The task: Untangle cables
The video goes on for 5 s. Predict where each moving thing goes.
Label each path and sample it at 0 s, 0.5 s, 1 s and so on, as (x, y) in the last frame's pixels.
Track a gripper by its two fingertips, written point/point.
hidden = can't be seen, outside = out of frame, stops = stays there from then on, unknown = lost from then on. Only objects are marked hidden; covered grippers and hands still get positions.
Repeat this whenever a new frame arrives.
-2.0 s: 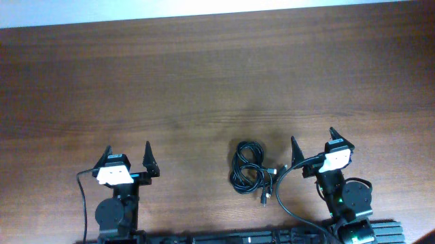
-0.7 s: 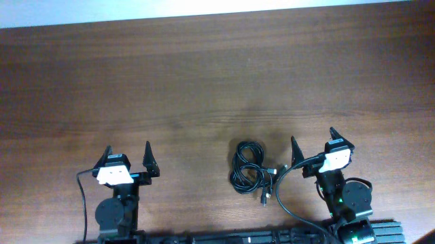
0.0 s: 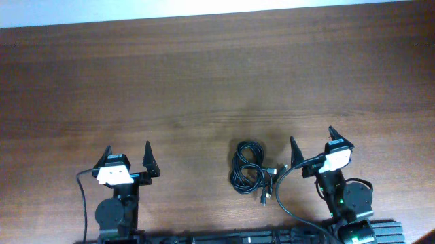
black cable bundle: (251, 170) (251, 170) (251, 170) (251, 170) (251, 170) (251, 170) (250, 160) (248, 142) (246, 125) (238, 124) (215, 129)
robot's left gripper: (112, 147)/(147, 142) (111, 147)/(147, 142) (111, 147)/(147, 142) (111, 147)/(147, 142) (111, 147)/(147, 142) (111, 147)/(147, 142) (111, 147)/(147, 142) (111, 147)/(147, 142) (111, 147)/(147, 142) (158, 141)/(187, 162) (186, 154)/(204, 192)
robot's right gripper: (293, 136)/(328, 127) (304, 152)/(341, 143) (269, 148)/(298, 146) (250, 155)/(277, 147) (252, 158)/(280, 148) (251, 153)/(272, 146) (249, 156)/(250, 155) (247, 106)/(247, 106) (253, 105)/(253, 105) (245, 103)/(245, 103) (221, 107)/(221, 106)

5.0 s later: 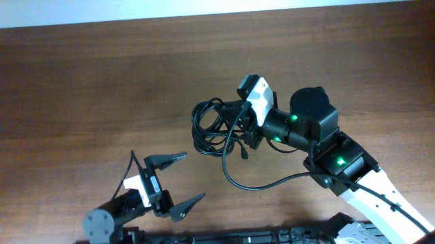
black cable bundle: (215, 129) (215, 114) (219, 118) (218, 120) (217, 117) (209, 104) (200, 82) (210, 111) (213, 116) (217, 127) (224, 114)
robot's left gripper: (186, 154)/(204, 192) (196, 120)/(196, 156) (210, 120)/(210, 157) (211, 129)/(212, 138) (211, 134)/(211, 135) (187, 103)/(188, 103) (183, 98)/(183, 99) (190, 119)/(190, 119) (189, 115)/(189, 116) (195, 112)/(197, 120) (207, 103)/(215, 153)
robot's right gripper: (221, 107)/(221, 106) (224, 98)/(225, 98) (229, 99)/(230, 99) (229, 101)/(229, 101) (230, 98)/(230, 98) (242, 108)/(242, 108) (232, 134)/(254, 97) (236, 129)/(249, 99) (243, 131)/(259, 98) (239, 110)/(240, 110) (251, 94)/(251, 93)

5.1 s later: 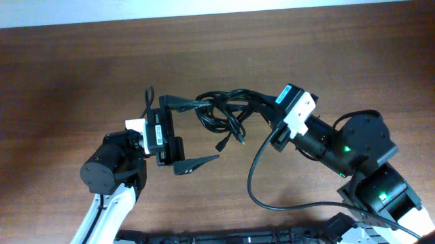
black cable bundle: (226, 110) (230, 105) (228, 105) (223, 111) (221, 123) (221, 116) (216, 102) (220, 103) (234, 107) (250, 106) (239, 101)
robot's left gripper: (211, 104)/(218, 155) (215, 104)/(223, 154) (215, 102)/(223, 150) (218, 103)/(225, 144) (223, 117)/(223, 118) (222, 114)/(222, 114) (201, 88)/(201, 88) (186, 75)/(187, 75) (219, 106)/(219, 106) (236, 118)/(236, 118) (214, 102)/(214, 103)
robot's right gripper: (250, 95)/(250, 95) (238, 100)/(238, 100) (249, 87)/(249, 87) (238, 96)/(238, 96) (230, 111)/(237, 97) (236, 98)/(236, 97) (237, 99)/(237, 99) (241, 109)/(262, 81) (252, 88)/(281, 63) (265, 69)/(312, 50) (319, 65)/(371, 65)

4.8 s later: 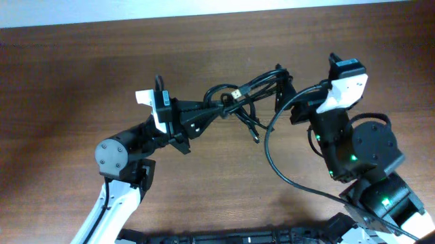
black cable bundle: (248, 98) (226, 105) (231, 109) (234, 117) (232, 120) (253, 97) (245, 102) (248, 105) (251, 101) (250, 112) (257, 126)
robot's left gripper: (222, 106)/(222, 106) (209, 101)/(209, 101) (209, 101)/(209, 101) (228, 113)/(228, 114) (201, 73)/(226, 94) (218, 85)/(237, 119) (231, 107)/(238, 143) (233, 121)/(234, 123) (229, 108)/(230, 109) (220, 113)/(221, 114) (229, 149)/(229, 151)
robot's right gripper: (283, 65)/(332, 56) (333, 72)/(386, 77) (274, 112)/(315, 90) (242, 126)/(259, 107) (246, 117)/(246, 117) (278, 92)/(279, 92) (264, 99)/(264, 98) (270, 101)/(271, 101) (277, 109)/(277, 109) (255, 137)/(274, 112) (236, 160)/(246, 124)

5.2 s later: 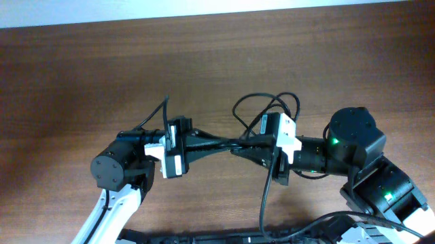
black cable bundle: (260, 127) (266, 113) (254, 117) (243, 115) (237, 112) (233, 110) (240, 106) (246, 105) (241, 117) (238, 129) (239, 131)
robot's left gripper: (228, 144)/(228, 146) (189, 79)/(207, 124) (212, 109)/(217, 148) (215, 126)/(215, 126) (199, 108)/(199, 108) (200, 106)/(200, 106) (223, 110)/(223, 110) (223, 96)/(223, 96) (224, 115)/(224, 115) (228, 105)/(226, 135) (224, 124)/(223, 127)
robot's right gripper: (233, 147)/(233, 146) (246, 119)/(247, 118) (237, 127)/(237, 127) (228, 129)/(228, 129) (231, 130)/(248, 95) (251, 119)/(274, 83) (249, 105)/(256, 91) (272, 65)/(272, 65) (253, 94)/(253, 94) (238, 120)/(238, 120) (240, 123)/(240, 123)

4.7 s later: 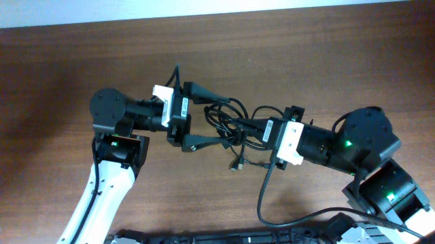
black cable bundle: (237, 129) (241, 132) (253, 137) (254, 133) (255, 128) (260, 125) (266, 127) (276, 152) (262, 137) (252, 120) (253, 119)
robot's left gripper: (229, 103)/(226, 138) (222, 125)/(222, 126) (239, 140)/(239, 140) (237, 141)/(237, 142) (230, 131)/(230, 131) (235, 140)/(235, 140) (244, 140)/(244, 141) (258, 157)/(258, 157) (236, 123)/(236, 123) (227, 90)/(227, 90) (226, 90)/(226, 91)
robot's right gripper: (237, 122)/(237, 122) (240, 125)/(240, 125) (233, 115)/(233, 115) (237, 128)/(260, 80) (268, 128)/(299, 90) (254, 127)/(256, 122) (265, 90)/(265, 90) (259, 80)/(259, 80) (264, 111)/(299, 75) (261, 122)/(297, 92) (259, 111)/(296, 86)

